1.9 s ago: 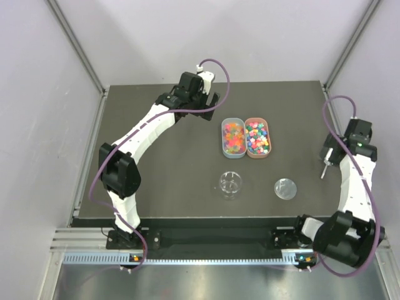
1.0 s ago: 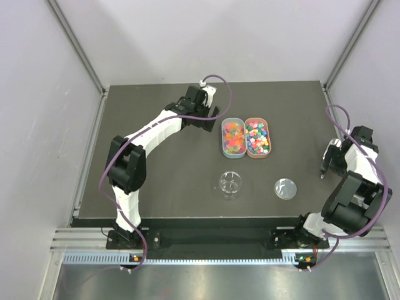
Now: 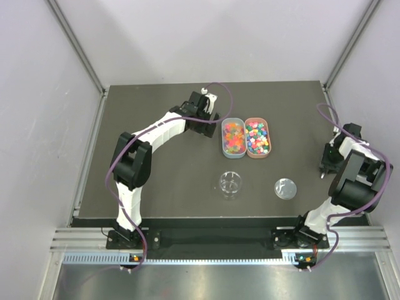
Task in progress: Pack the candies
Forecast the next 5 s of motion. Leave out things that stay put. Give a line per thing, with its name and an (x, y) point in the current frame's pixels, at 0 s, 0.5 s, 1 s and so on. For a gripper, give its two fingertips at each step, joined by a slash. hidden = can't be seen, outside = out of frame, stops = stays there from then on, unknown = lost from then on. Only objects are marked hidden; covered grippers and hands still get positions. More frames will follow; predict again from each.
metal scoop: (330, 155) (307, 126) (281, 109) (251, 117) (243, 120) (242, 121) (243, 123) (237, 120) (233, 120) (234, 124) (235, 124)
robot's left gripper: (195, 127)/(212, 134) (197, 120)/(214, 128) (205, 85)/(217, 86) (224, 99)/(230, 99) (229, 110)/(235, 111) (232, 114)/(232, 114) (231, 117)/(231, 117) (223, 113)/(223, 113) (218, 114)/(218, 114) (219, 116)/(219, 116) (220, 118)/(220, 118)
robot's right gripper: (322, 171)/(328, 173) (324, 162)/(324, 162) (290, 129)/(291, 128) (265, 135)/(265, 135) (259, 137)/(259, 136) (259, 134)/(260, 134) (263, 128)/(263, 128) (260, 127)/(273, 114) (257, 133)/(268, 121) (251, 129)/(260, 117) (248, 135)/(256, 125)

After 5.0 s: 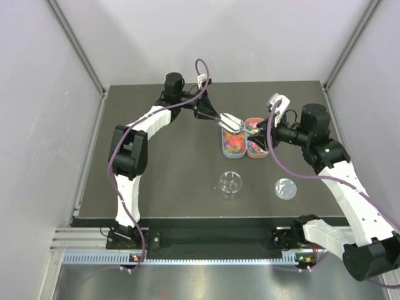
metal scoop: (235, 124) (235, 125) (235, 126) (238, 129) (242, 133) (250, 135) (262, 139) (268, 143) (266, 145) (265, 147) (264, 148)
robot's left gripper: (220, 118)/(220, 118) (220, 119)/(220, 119) (220, 119)/(220, 119) (222, 121)/(222, 121) (223, 123)/(223, 118) (217, 116)/(217, 109) (201, 102)/(213, 104) (209, 107)/(220, 112) (225, 91)/(237, 98) (243, 106)/(249, 110) (248, 113)/(253, 117)
robot's right gripper: (248, 136)/(256, 125) (247, 133)/(253, 125) (245, 132)/(250, 125) (246, 130)/(247, 129) (248, 134)/(249, 133) (264, 136)/(265, 135) (277, 137)/(279, 136) (275, 142)/(277, 142) (271, 142)/(272, 141) (270, 145)/(271, 145) (268, 148)/(270, 148)

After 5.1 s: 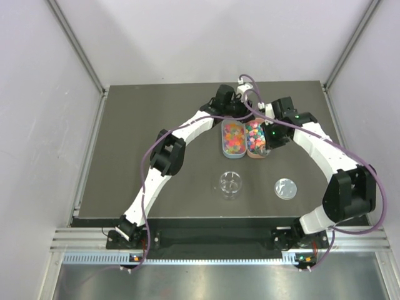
metal scoop: (264, 149) (261, 148) (258, 147) (256, 144) (255, 140) (256, 139) (256, 138) (256, 137) (258, 137) (259, 136) (260, 134)
robot's left gripper: (250, 114)/(255, 118) (248, 119)/(252, 122) (249, 119)/(252, 122) (249, 121)/(252, 124) (250, 122)/(252, 124) (250, 123)/(252, 125) (245, 120)/(249, 124) (233, 104)/(238, 108) (229, 108)/(234, 111) (225, 110)/(230, 114) (223, 111)/(229, 115)
robot's right gripper: (267, 148)/(268, 148) (262, 147)/(264, 147) (262, 152)/(263, 152) (261, 154)/(263, 154) (259, 154)/(260, 153) (257, 157)/(259, 157) (257, 154)/(258, 154) (258, 156)/(259, 156) (261, 157)/(262, 157) (261, 152)/(262, 152) (262, 151)/(263, 150)

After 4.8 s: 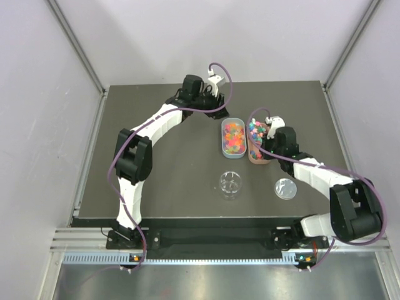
metal scoop: (259, 134) (260, 134) (254, 127) (249, 158) (249, 176) (252, 177) (253, 179) (252, 179) (251, 179) (250, 179) (249, 176)
robot's left gripper: (224, 111)/(229, 115) (222, 111)/(227, 115) (205, 108)/(212, 112) (198, 104)/(205, 108) (197, 108)/(204, 112) (195, 106)/(202, 110) (193, 106)/(200, 109) (193, 106)/(200, 109) (192, 110)/(199, 113) (189, 117)/(196, 120) (187, 120)/(194, 123)
robot's right gripper: (261, 148)/(263, 148) (263, 148)/(264, 148) (263, 139)/(264, 138) (265, 167)/(265, 165) (268, 180)/(268, 178) (272, 175)/(272, 173) (274, 176)/(274, 175) (273, 176)/(273, 174) (272, 172)/(271, 170) (270, 169)/(270, 168) (269, 168)/(269, 166)

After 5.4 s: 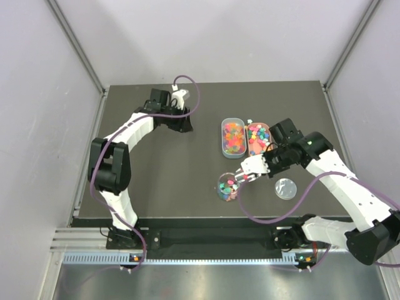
metal scoop: (248, 174) (245, 152) (242, 130) (238, 129) (237, 143) (236, 149) (235, 148) (233, 145) (233, 142) (232, 140) (232, 138)
robot's left gripper: (185, 127)/(192, 129) (184, 125)/(191, 128) (193, 101)/(200, 103) (208, 103)/(215, 106) (211, 101)/(219, 104) (218, 101)/(226, 105) (224, 106)/(232, 109) (228, 110)/(235, 112) (229, 114)/(235, 116) stops
robot's right gripper: (269, 166)/(268, 164) (268, 159)/(268, 157) (248, 128)/(249, 127) (251, 140)/(252, 139) (245, 153)/(246, 153) (244, 158)/(246, 158) (242, 158)/(243, 158) (239, 155)/(240, 155) (239, 157)/(241, 156) (239, 157)/(241, 156) (241, 162)/(242, 162)

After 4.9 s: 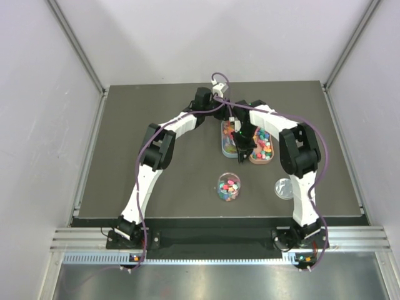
metal scoop: (232, 139) (232, 136) (233, 131) (234, 125) (238, 148) (241, 170) (238, 180) (236, 181) (235, 180) (234, 167) (233, 142)
robot's left gripper: (231, 114)/(237, 116) (232, 114)/(238, 116) (231, 114)/(237, 116) (224, 87)/(230, 90) (201, 98)/(208, 102) (196, 107)/(204, 110) (192, 108)/(200, 111) (190, 111)/(198, 114) (187, 110)/(195, 113) (186, 108)/(194, 110) (194, 90)/(202, 92)
robot's right gripper: (241, 162)/(242, 162) (239, 159)/(241, 159) (240, 157)/(241, 157) (245, 143)/(247, 143) (268, 155)/(268, 153) (273, 166)/(272, 164) (271, 166)/(270, 164) (270, 164)/(270, 162) (272, 160)/(271, 158) (273, 155)/(272, 154) (273, 136)/(274, 135)

